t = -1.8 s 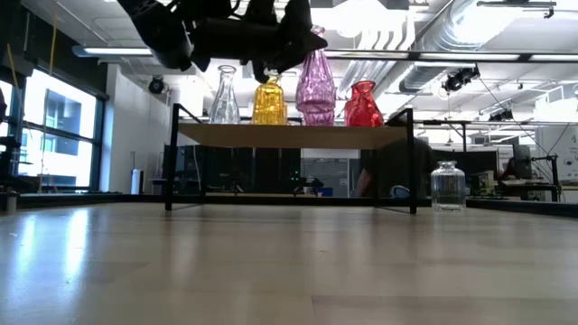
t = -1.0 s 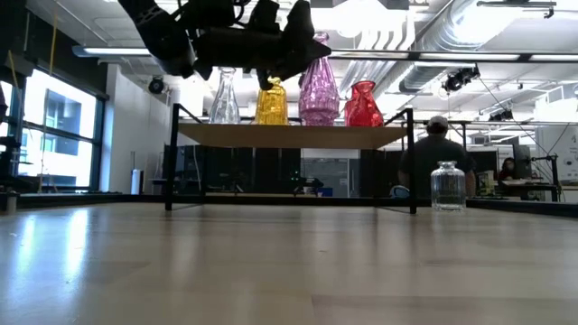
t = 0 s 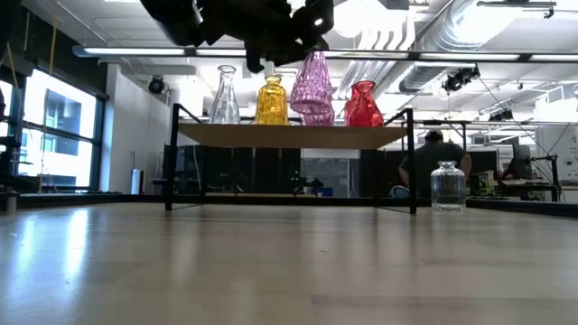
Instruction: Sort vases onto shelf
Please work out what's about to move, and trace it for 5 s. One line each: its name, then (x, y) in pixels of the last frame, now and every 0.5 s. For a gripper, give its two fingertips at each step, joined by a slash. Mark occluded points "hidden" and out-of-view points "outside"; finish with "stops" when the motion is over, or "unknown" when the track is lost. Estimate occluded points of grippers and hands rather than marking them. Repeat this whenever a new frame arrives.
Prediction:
tall pink glass vase: (312, 75) (314, 71) (310, 83) (319, 79) (319, 79) (320, 80) (321, 80) (321, 81) (321, 83) (321, 87) (323, 89)
robot's left gripper: (317, 51)/(327, 46) (317, 47)/(328, 41) (310, 60)/(320, 54) (318, 56)/(329, 51) (319, 56)/(330, 51) (320, 57)/(331, 51) (321, 58)/(331, 52) (321, 58)/(331, 52) (322, 63)/(333, 57) (322, 65)/(333, 59) (323, 69)/(334, 63)
robot's right gripper: outside outside outside outside outside (503, 11)/(492, 29) (488, 49)/(482, 64) stops

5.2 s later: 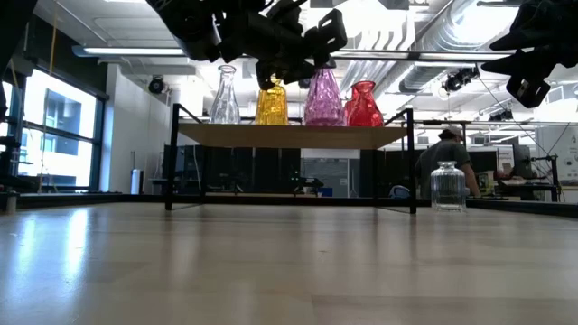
robot's left gripper: (323, 70)/(335, 63) (319, 72)/(334, 64) (319, 74)/(334, 66) (320, 74)/(335, 66) (319, 75)/(335, 66) (319, 74)/(336, 64) (318, 75)/(338, 63) (316, 70)/(337, 58) (317, 65)/(337, 52) (316, 63)/(337, 50) (326, 44)/(346, 31)

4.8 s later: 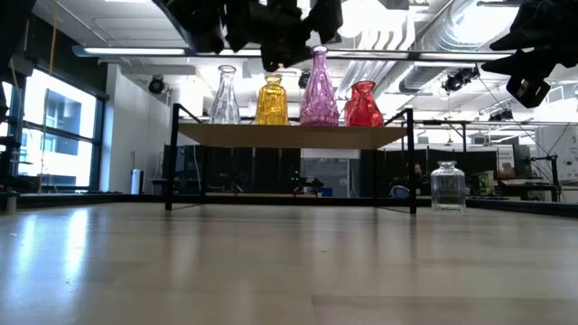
robot's left gripper: (320, 50)/(340, 37) (325, 7)/outside (325, 13)/outside (322, 64)/(337, 46) (326, 94)/(342, 78) (323, 100)/(338, 84) (322, 101)/(337, 86) (324, 98)/(338, 82) (310, 59)/(323, 38) (251, 24)/outside outside

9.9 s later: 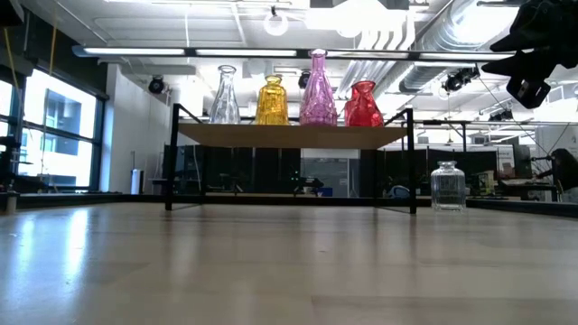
embossed cylindrical yellow glass vase: hidden hidden (136, 70) (210, 74) (237, 63) (258, 67) (264, 74) (265, 80) (266, 86) stops
robot's left gripper: outside outside (155, 23)/(145, 2) (219, 43)/(219, 31) (233, 33)/(235, 21) (256, 36)/(258, 26) (260, 50)/(261, 41) (264, 55)/(265, 46) (265, 61)/(266, 53) stops

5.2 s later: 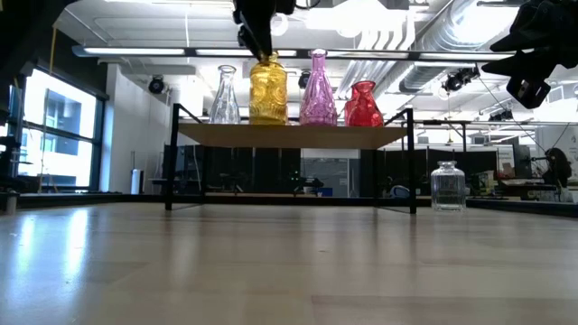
robot's left gripper: (265, 66)/(267, 57) (265, 73)/(269, 65) (263, 75)/(267, 68) (260, 72)/(264, 66) (261, 71)/(266, 64) (261, 65)/(267, 58) (263, 59)/(268, 52) (258, 35)/(264, 27) (233, 4)/outside (157, 6)/outside (13, 0)/outside

